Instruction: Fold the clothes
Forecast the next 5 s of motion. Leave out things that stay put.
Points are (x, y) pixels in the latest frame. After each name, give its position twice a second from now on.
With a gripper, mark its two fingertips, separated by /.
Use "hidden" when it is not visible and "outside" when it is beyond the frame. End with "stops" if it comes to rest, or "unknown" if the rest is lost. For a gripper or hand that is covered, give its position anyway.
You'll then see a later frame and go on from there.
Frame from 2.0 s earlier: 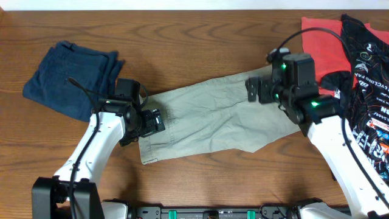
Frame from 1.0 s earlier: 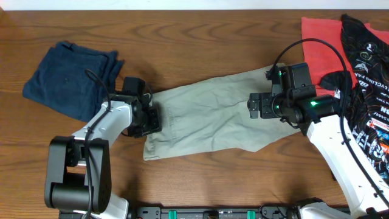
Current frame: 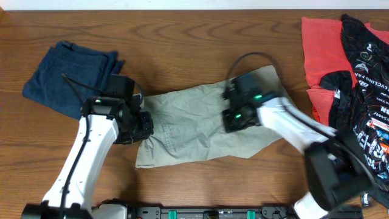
khaki shorts: (216, 120) (201, 123) (194, 123) (195, 121) (194, 118) (196, 117) (199, 121) (203, 124) stops
robot's left gripper: (147, 134)/(148, 134) (143, 109)/(143, 109) (143, 109)/(143, 109) (140, 107)/(140, 106) (144, 101)/(145, 101) (172, 102)/(173, 102) (202, 111)/(203, 111) (212, 116)/(219, 114) (199, 108)/(209, 105) (166, 97)/(182, 93) (164, 100)/(180, 97)
robot's right gripper: (224, 126)/(224, 126) (177, 141)/(177, 141) (198, 129)/(201, 128) (255, 123)/(260, 122) (261, 131)/(264, 130) (241, 131)/(245, 130) (239, 132)/(243, 131) (231, 134)/(244, 131) (247, 141)/(271, 139) (239, 115)/(253, 113) (230, 118)/(230, 118)

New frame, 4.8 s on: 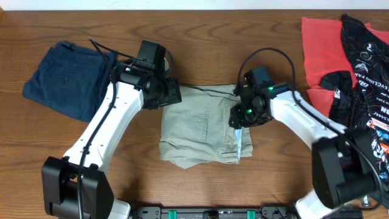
khaki shorts: (205, 125) (202, 119) (210, 112) (219, 104) (219, 104) (219, 105) (216, 105) (213, 105) (212, 105) (213, 105) (201, 101)
robot's left gripper: (165, 100)/(180, 96) (164, 101)/(180, 97) (163, 102)/(179, 99) (160, 82)/(181, 80) (166, 76)/(186, 76) (163, 100)/(180, 99) (164, 129)/(177, 128) (159, 118)/(183, 110) (155, 115)/(179, 108) (163, 111)/(180, 105) (168, 108)/(168, 108)
robot's right gripper: (230, 124)/(243, 122) (219, 105)/(219, 105) (241, 88)/(254, 85) (242, 94)/(257, 91) (223, 120)/(237, 117) (230, 133)/(244, 129) (254, 107)/(270, 106) (254, 111)/(272, 109) stops

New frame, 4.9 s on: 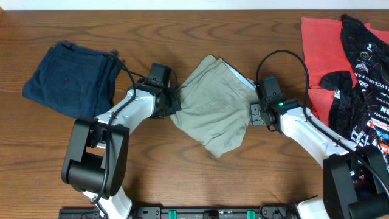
khaki shorts: (215, 105) (146, 85) (76, 64) (78, 74) (74, 75) stops
folded navy shorts: (73, 81) (69, 82) (66, 84) stops
robot's left gripper: (172, 109)/(173, 108) (113, 64)/(113, 63) (30, 74)/(32, 72) (20, 98)/(42, 75) (90, 77)/(116, 63) (146, 111)/(175, 110) (136, 134)/(166, 131) (126, 136)/(157, 135) (116, 143)/(148, 144) stops
robot's right gripper: (255, 113)/(273, 111) (255, 115)/(273, 113) (255, 115)/(274, 113) (255, 117)/(275, 114) (242, 119)/(269, 116) (247, 126)/(274, 127) (265, 126)/(293, 130) (273, 123)/(303, 123) (275, 130)/(305, 130) (275, 132)/(305, 132) (278, 132)/(311, 129)

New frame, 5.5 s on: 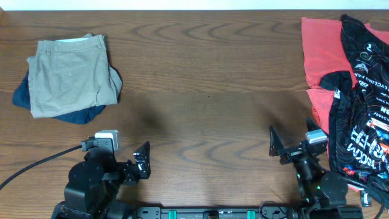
robot's left gripper: (116, 143)/(148, 144) (116, 143)/(148, 144) (116, 143)/(148, 144) (116, 143)/(148, 144) (105, 149)/(138, 146) (108, 140)/(138, 136) (112, 122)/(144, 124) stops

